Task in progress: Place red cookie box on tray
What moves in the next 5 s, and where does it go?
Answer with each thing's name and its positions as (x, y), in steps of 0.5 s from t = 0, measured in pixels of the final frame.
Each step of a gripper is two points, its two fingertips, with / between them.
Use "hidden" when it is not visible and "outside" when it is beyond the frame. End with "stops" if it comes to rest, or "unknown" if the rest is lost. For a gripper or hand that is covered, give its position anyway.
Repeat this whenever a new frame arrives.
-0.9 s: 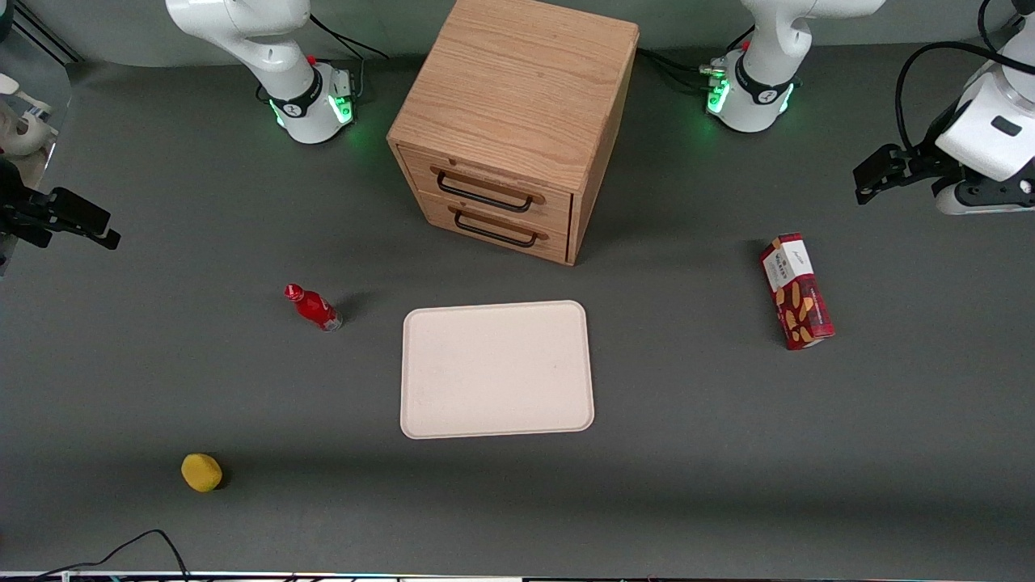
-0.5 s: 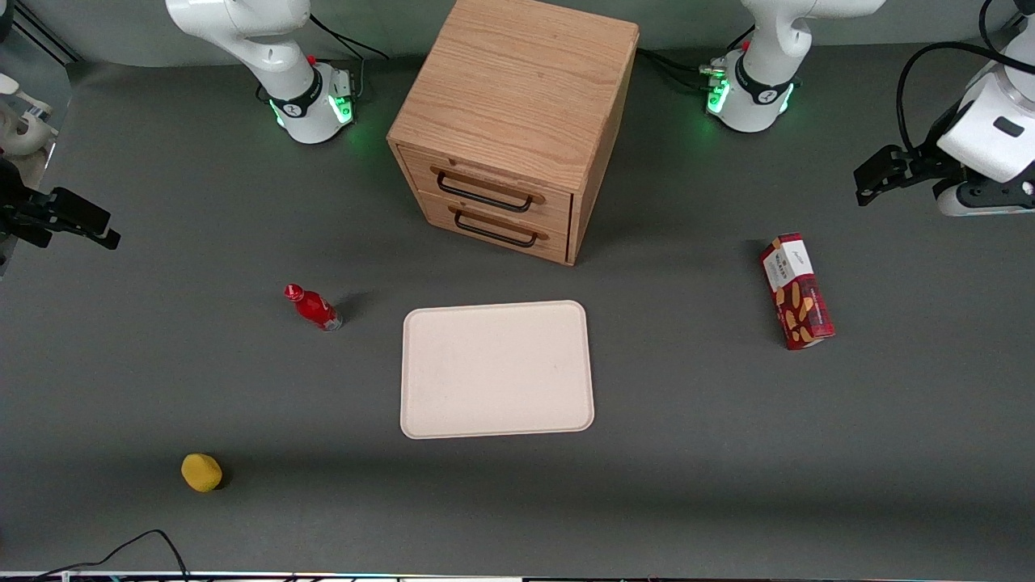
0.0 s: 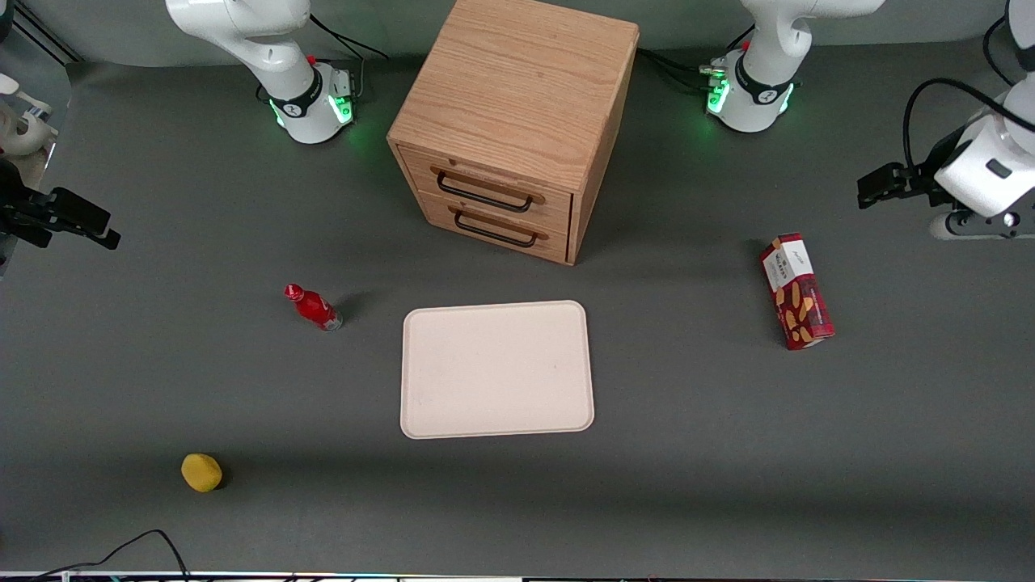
red cookie box: (797, 291) (797, 291) (797, 291) (797, 291) (797, 291) (795, 288) (800, 246) (743, 230) (630, 287) (574, 327) (553, 341)
gripper: (862, 203)/(927, 201) (821, 241)/(875, 239) (800, 278)/(848, 275) (791, 306)/(836, 302) (791, 306)/(820, 303) (798, 303)/(805, 303) (800, 266)/(807, 265) (752, 249)/(760, 247) (630, 315)/(636, 311) (579, 354)/(585, 351) (555, 352)/(561, 349)

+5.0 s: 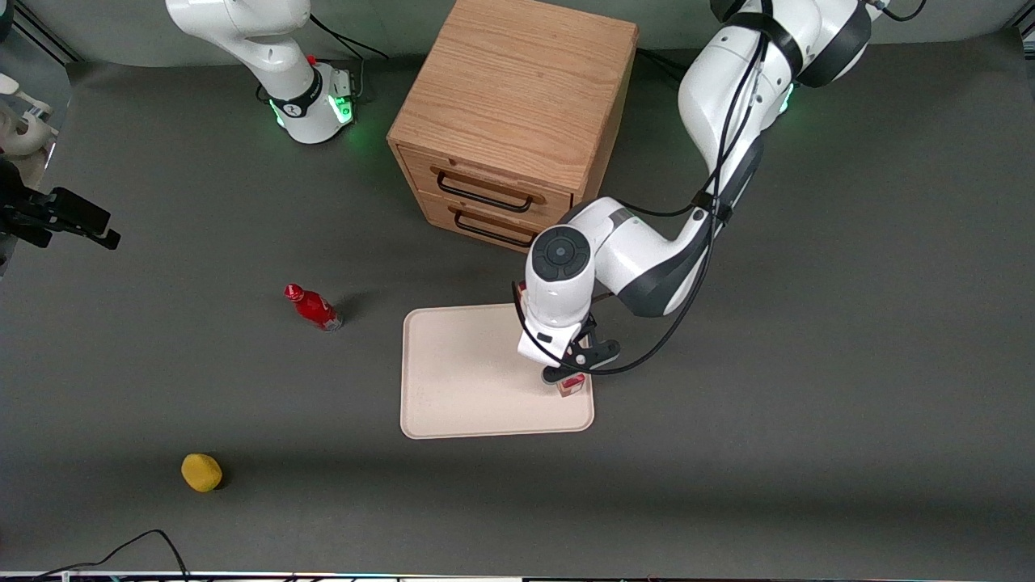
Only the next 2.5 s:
gripper: (555, 353)/(561, 350) (555, 364)/(560, 361) (544, 370)/(568, 359) (545, 370)/(588, 350) (621, 325)/(676, 313) (775, 263)/(836, 259)

